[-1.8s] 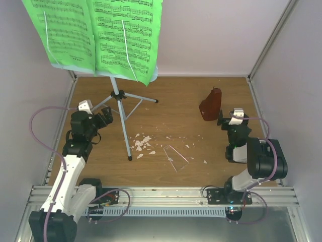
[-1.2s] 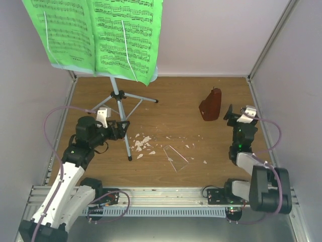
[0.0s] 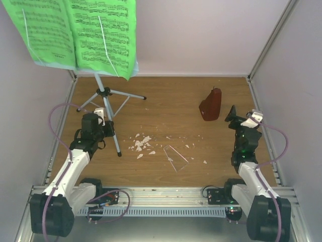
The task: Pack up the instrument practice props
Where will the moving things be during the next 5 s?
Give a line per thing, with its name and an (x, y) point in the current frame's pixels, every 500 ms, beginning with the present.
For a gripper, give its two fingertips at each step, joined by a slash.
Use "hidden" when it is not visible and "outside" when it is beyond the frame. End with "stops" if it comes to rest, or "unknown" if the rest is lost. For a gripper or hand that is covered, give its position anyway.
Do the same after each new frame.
light blue music stand with green sheet music: (82, 44) (77, 41) stops
brown wooden metronome: (211, 105) (211, 105) (211, 105) (211, 105) (210, 105) (189, 109) (157, 132) (144, 146) (147, 148) stops
robot's left gripper: (111, 123)/(112, 123) (103, 120)/(111, 119) (86, 103)/(105, 101) (77, 94)/(99, 94) (79, 93)/(100, 94) (81, 93)/(100, 95) (80, 93)/(100, 95) (80, 93)/(100, 95) (81, 93)/(100, 95) stops
robot's right gripper: (233, 106)/(252, 112) (232, 107)/(250, 113) (230, 86)/(249, 90) (214, 93)/(229, 93) (208, 96)/(219, 94) (191, 100)/(199, 96) (145, 132)/(149, 123) (142, 140)/(146, 130) (141, 148)/(146, 134) (149, 157)/(157, 139) (149, 159)/(160, 145)

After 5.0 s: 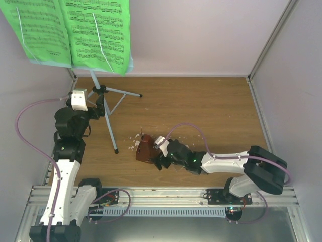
brown wooden metronome: (147, 150) (150, 139) (150, 139) (150, 139) (150, 139) (150, 139) (150, 140) (150, 139) (150, 138) (150, 139) (151, 141)
robot's left gripper: (82, 94)/(103, 95) (84, 94)/(104, 95) (85, 94)/(105, 96) (86, 94)/(106, 96) (86, 94)/(106, 96) (86, 94)/(107, 96) (89, 94)/(109, 96) stops
robot's right gripper: (150, 159)/(161, 144) (160, 142)/(175, 132) (157, 138)/(171, 126) (147, 130)/(159, 119) (145, 129)/(156, 120) (146, 130)/(152, 123) (147, 136)/(152, 128) (149, 134)/(157, 125) (146, 127)/(154, 121) (145, 129)/(156, 121) (145, 128)/(151, 122)

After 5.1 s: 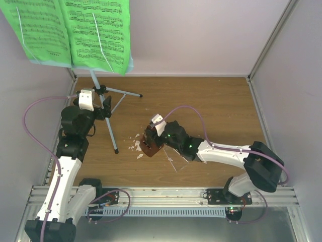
brown wooden metronome: (151, 142) (153, 149) stops
robot's left gripper: (90, 94)/(110, 97) (91, 94)/(111, 97) (89, 95)/(110, 97) (101, 85)/(120, 88) (118, 87)/(136, 94) stops
robot's right gripper: (145, 130)/(152, 124) (146, 141)/(152, 132) (153, 136)/(167, 120) (159, 141)/(172, 126) (148, 150)/(159, 133) (147, 150)/(158, 133) (148, 147)/(158, 132) (149, 144)/(159, 132) (151, 145)/(160, 133) stops

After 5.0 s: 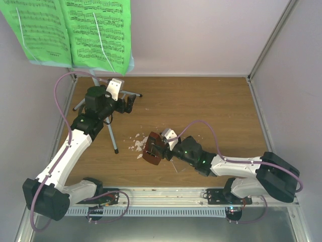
clear plastic metronome cover: (177, 160) (177, 160) (177, 160) (177, 160) (177, 160) (177, 160) (177, 160) (177, 160) (178, 158) (179, 155) (180, 152)
robot's left gripper: (117, 89)/(136, 96) (117, 89)/(136, 96) (117, 89)/(136, 96) (117, 89)/(136, 96) (117, 89)/(136, 96) (117, 89)/(136, 96) (118, 89)/(136, 96) (120, 92)/(139, 97) (122, 122)/(137, 124) (128, 136)/(140, 139) (134, 144)/(143, 147)
robot's right gripper: (152, 144)/(161, 134) (152, 144)/(161, 133) (152, 144)/(161, 133) (152, 144)/(161, 133) (151, 144)/(161, 132) (151, 144)/(163, 130) (166, 134)/(181, 122) (177, 146)/(187, 142) (173, 154)/(181, 150) (174, 153)/(180, 151) (178, 151)/(178, 150)

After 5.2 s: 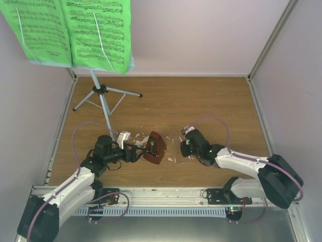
brown wooden metronome: (155, 148) (155, 148) (156, 148) (165, 149) stops
clear plastic metronome cover: (181, 151) (188, 142) (187, 141) (191, 139) (194, 117) (193, 97) (186, 97) (185, 97) (185, 97) (183, 99) (174, 102)
robot's left gripper: (137, 147)/(146, 150) (141, 150)/(151, 154) (145, 151)/(155, 157) (156, 156)/(164, 163) (154, 139)/(166, 147) (171, 116)/(186, 125) (170, 109)/(180, 115) (174, 104)/(180, 107) (175, 104)/(176, 105) (175, 104)/(176, 105) (158, 108)/(159, 108)
robot's right gripper: (182, 143)/(183, 143) (191, 136)/(191, 136) (190, 134)/(190, 134) (194, 133)/(195, 133) (207, 113)/(207, 113) (199, 90)/(199, 90) (194, 89)/(194, 89) (193, 89)/(193, 90) (192, 90)/(192, 90) (185, 89)/(197, 90) (199, 94)/(215, 90)

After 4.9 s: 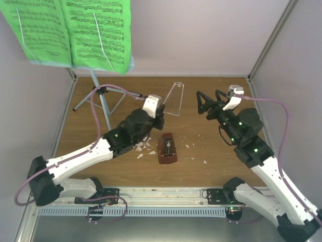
clear plastic metronome cover: (174, 100) (173, 109) (174, 115) (173, 117) (171, 117) (171, 117) (172, 116) (182, 117) stops
robot's left gripper: (163, 105)/(164, 106) (161, 115)/(161, 115) (162, 119)/(162, 120) (161, 120)/(161, 120) (160, 120)/(159, 121) (159, 120)/(159, 120) (149, 118)/(154, 126) (151, 148)/(162, 160) (153, 150)/(165, 163) (157, 148)/(167, 160) (160, 147)/(169, 155)
robot's right gripper: (198, 92)/(215, 91) (191, 111)/(199, 97) (184, 118)/(184, 101) (175, 116)/(173, 102) (173, 117)/(170, 104) (172, 116)/(169, 104) (173, 114)/(174, 103) (181, 115)/(189, 107) stops

